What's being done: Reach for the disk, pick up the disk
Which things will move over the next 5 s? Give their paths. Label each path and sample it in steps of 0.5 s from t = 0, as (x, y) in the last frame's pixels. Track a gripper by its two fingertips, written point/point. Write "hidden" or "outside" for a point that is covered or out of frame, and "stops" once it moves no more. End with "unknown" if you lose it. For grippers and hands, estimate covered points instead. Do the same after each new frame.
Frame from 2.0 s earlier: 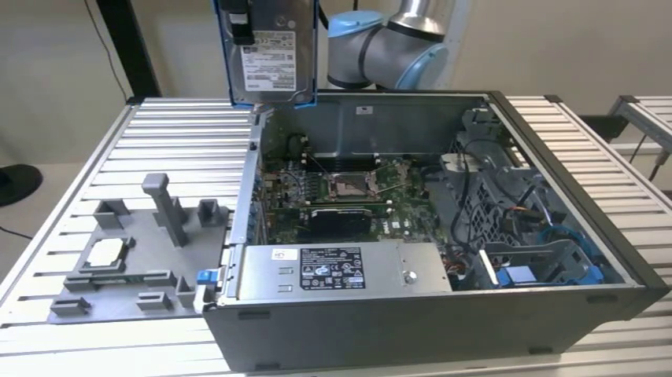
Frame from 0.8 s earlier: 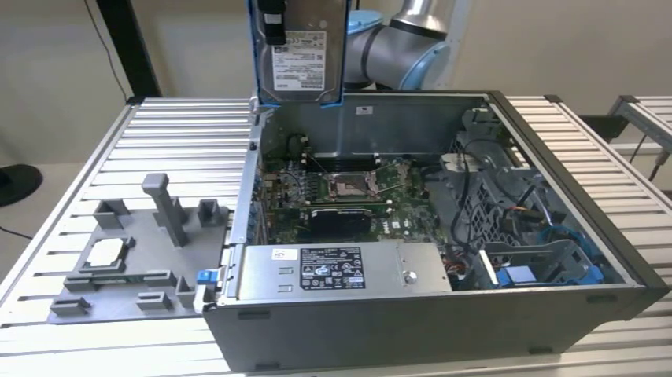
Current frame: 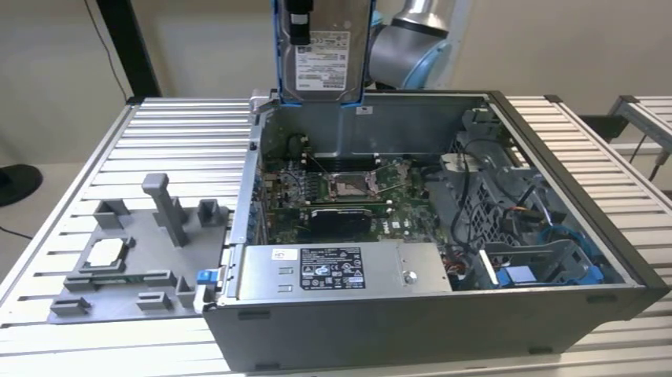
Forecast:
hard drive in blue caddy: (324, 38) (341, 38) (357, 38) (373, 38) (390, 38) (407, 38) (424, 38) (441, 38) (458, 38) (474, 38) (485, 38)
black robot gripper: (300, 43)/(301, 35) (317, 43)/(318, 35) (334, 43)/(334, 35) (351, 43)/(351, 35) (369, 43)/(368, 35) (387, 43)/(386, 35) (405, 43)/(403, 35) (423, 43)/(420, 35) (441, 44)/(438, 35) (457, 44)/(454, 36) (467, 44)/(464, 36)

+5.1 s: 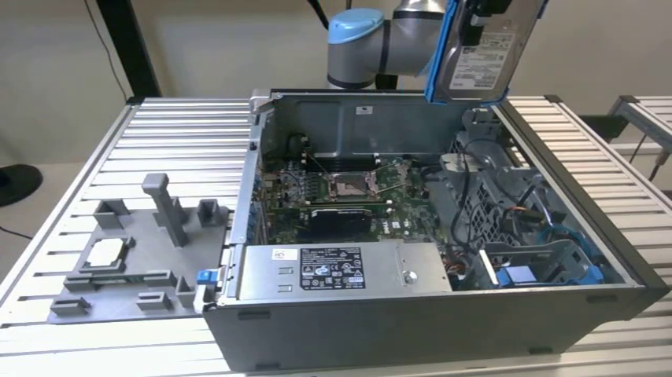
hard drive in blue caddy: (487, 38) (491, 38) (494, 38) (495, 40) (497, 41) (503, 47) (509, 52) (515, 58) (522, 64) (528, 70) (536, 77)
black robot gripper: (469, 44)/(466, 36) (473, 44)/(470, 36) (476, 45)/(473, 36) (477, 46)/(474, 37) (479, 47)/(475, 39) (485, 53)/(480, 44) (490, 59)/(486, 50) (496, 64)/(491, 55) (502, 70)/(497, 61) (507, 76)/(502, 67) (515, 85)/(510, 75)

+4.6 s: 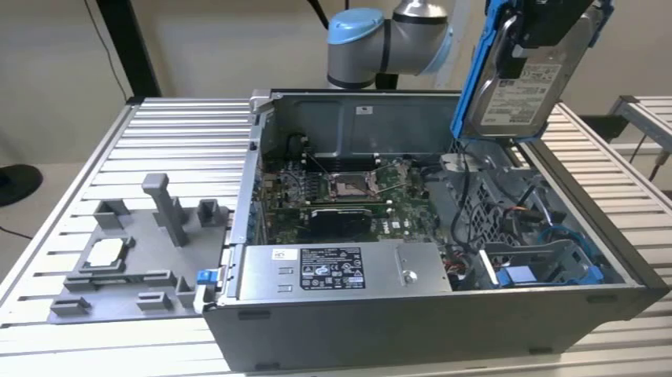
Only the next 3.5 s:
hard drive in blue caddy: (529, 71) (538, 79) (548, 87) (558, 96) (568, 107) (578, 118) (588, 129) (598, 139)
black robot gripper: (508, 78)/(503, 68) (516, 86)/(511, 76) (525, 95)/(519, 85) (533, 104)/(527, 93) (544, 116)/(537, 105) (554, 128)/(547, 116) (564, 140)/(556, 128) (574, 152)/(566, 139)

